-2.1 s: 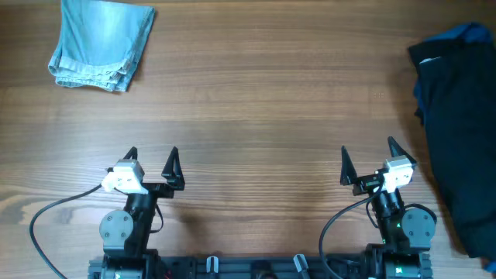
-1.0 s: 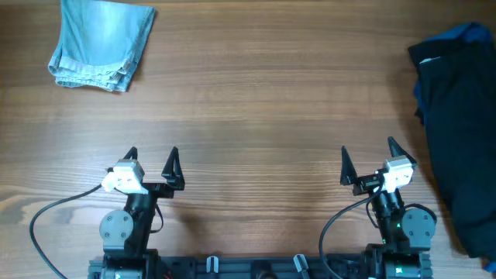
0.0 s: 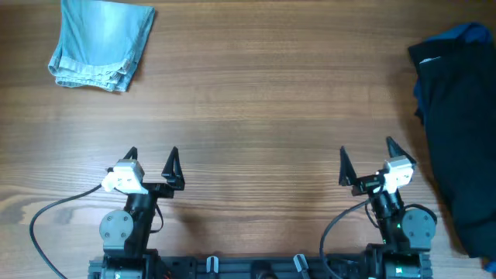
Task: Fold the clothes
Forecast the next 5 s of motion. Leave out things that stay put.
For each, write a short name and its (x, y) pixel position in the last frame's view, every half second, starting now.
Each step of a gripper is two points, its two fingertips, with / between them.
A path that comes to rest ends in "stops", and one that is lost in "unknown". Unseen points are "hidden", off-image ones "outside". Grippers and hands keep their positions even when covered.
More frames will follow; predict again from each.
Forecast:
black shorts: (463, 141) (463, 141) (463, 141) (463, 141) (463, 141) (465, 136) (439, 117) (368, 103) (301, 109) (274, 112) (274, 112)
robot's left gripper: (137, 147)/(175, 148) (137, 147)/(175, 148) (137, 147)/(175, 148) (137, 147)/(174, 148) (137, 147)/(175, 148) (137, 147)/(175, 148) (137, 147)/(175, 148) (137, 147)/(175, 148) (137, 147)/(175, 148) (137, 147)/(174, 148) (156, 146)/(191, 154)
robot's right gripper: (342, 148)/(384, 137) (335, 156)/(368, 135) (384, 62)/(430, 67) (417, 45)/(460, 51) (410, 71)/(446, 69) (432, 74)/(432, 73) (435, 13)/(436, 13) (237, 53)/(238, 53) (190, 91)/(205, 82) (323, 68)/(359, 74) (329, 90)/(364, 98)

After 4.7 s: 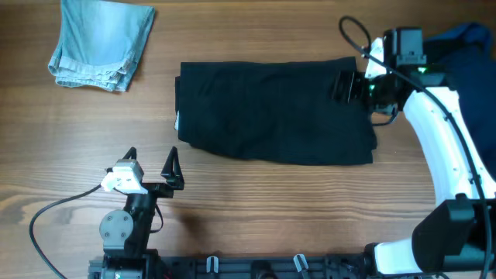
robot's left gripper: (136, 147)/(174, 147) (166, 151)/(197, 156) (172, 130)/(201, 122) (178, 138)/(206, 127) (191, 131)/(191, 131) (163, 143)/(189, 128) (162, 144)/(189, 128) (162, 144)/(189, 128) (157, 142)/(185, 125) (145, 121)/(175, 105) (153, 105)/(182, 94)
robot's right gripper: (330, 93)/(365, 101) (330, 87)/(365, 95) (331, 88)/(366, 96) (331, 94)/(366, 103) (332, 97)/(365, 112) (334, 71)/(366, 84) (331, 72)/(353, 83) (339, 66)/(340, 66) (354, 71)/(362, 76) (344, 97)/(377, 109) (332, 104)/(363, 115)

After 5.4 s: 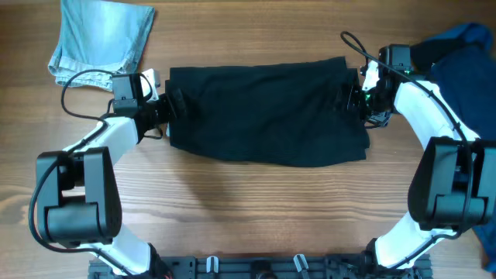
black shorts: (269, 112) (257, 113) (246, 113) (236, 113) (233, 115) (236, 116) (240, 116) (243, 116) (244, 116) (240, 117) (237, 120)
robot's left gripper: (164, 109)/(191, 100) (177, 112)/(194, 106) (177, 116)/(177, 116) (150, 92)/(169, 85) (124, 112)/(154, 96) (139, 114)/(165, 101) (156, 111)/(181, 100) (138, 119)/(161, 104) (140, 117)/(162, 104) (173, 114)/(173, 114) (145, 105)/(145, 105)
robot's right gripper: (331, 105)/(362, 116) (330, 106)/(360, 117) (330, 106)/(360, 117) (328, 105)/(357, 117) (328, 105)/(357, 116) (327, 104)/(357, 114) (328, 103)/(357, 113) (328, 103)/(357, 113) (323, 101)/(352, 112) (323, 101)/(352, 112) (319, 99)/(348, 110)

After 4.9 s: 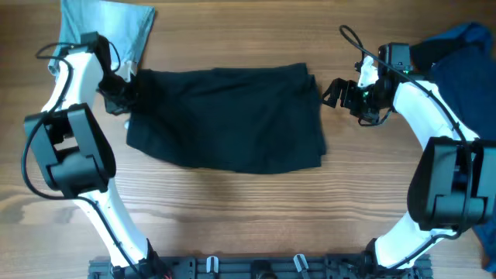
black shorts: (227, 119) (265, 124) (266, 124) (265, 125) (277, 127) (220, 108) (235, 107) (256, 108) (271, 108) (274, 108) (278, 108)
robot's left gripper: (148, 108)/(148, 108) (186, 104)/(186, 104) (155, 106)/(189, 100) (165, 118)/(192, 108) (204, 123)/(205, 123) (143, 93)/(143, 93) (219, 86)/(220, 86) (240, 70)/(241, 69) (250, 71)/(251, 71) (269, 74)/(272, 74) (280, 79)/(289, 79)
robot's right gripper: (322, 100)/(350, 111) (316, 99)/(345, 111) (317, 103)/(346, 115) (317, 103)/(346, 115) (317, 103)/(346, 115) (309, 104)/(338, 116) (300, 101)/(330, 113) (298, 109)/(327, 120) (289, 110)/(318, 120) (305, 109)/(334, 123) (326, 103)/(355, 118)

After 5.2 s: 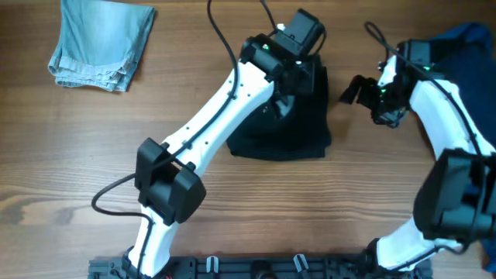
black shorts: (280, 108) (282, 106) (282, 106) (283, 108) (290, 116) (295, 115) (300, 111) (304, 108) (261, 71) (205, 37) (150, 24)
robot's left gripper: (295, 82)/(306, 83) (267, 74)/(296, 73) (240, 94)/(251, 92) (256, 103)/(261, 102) (249, 100)/(257, 99) (227, 111)/(258, 103) (253, 120)/(279, 112) (282, 113)/(282, 113) (230, 61)/(230, 61) (179, 25)/(179, 25) outside
robot's right gripper: (343, 98)/(373, 115) (349, 90)/(379, 107) (312, 90)/(315, 92) (304, 135)/(304, 135) (324, 142)/(326, 142) (313, 109)/(349, 117) (312, 105)/(348, 113) (310, 98)/(345, 105) (310, 102)/(345, 109) (311, 110)/(347, 117) (313, 117)/(348, 125)

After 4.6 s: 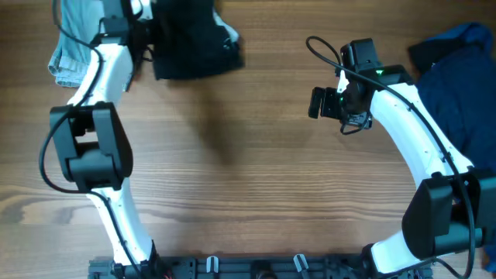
black shorts: (194, 35) (139, 22) (130, 33) (131, 36) (131, 39) (131, 40) (130, 40) (130, 40) (129, 40) (119, 36) (104, 34)
robot's left gripper: (169, 21)/(169, 21) outside (92, 5)/(98, 4) (41, 39)/(60, 29) (90, 59)/(106, 44) (80, 64)/(92, 50) (71, 39)/(86, 19) (77, 39)/(85, 19) (83, 30)/(84, 28) (68, 9)/(68, 8) (49, 3)/(50, 2)
robot's right gripper: (312, 112)/(347, 120) (313, 117)/(349, 125) (313, 119)/(349, 126) (313, 119)/(349, 127) (313, 120)/(349, 127) (313, 119)/(349, 126) (309, 117)/(344, 125) (309, 118)/(344, 126) (309, 120)/(344, 129) stops

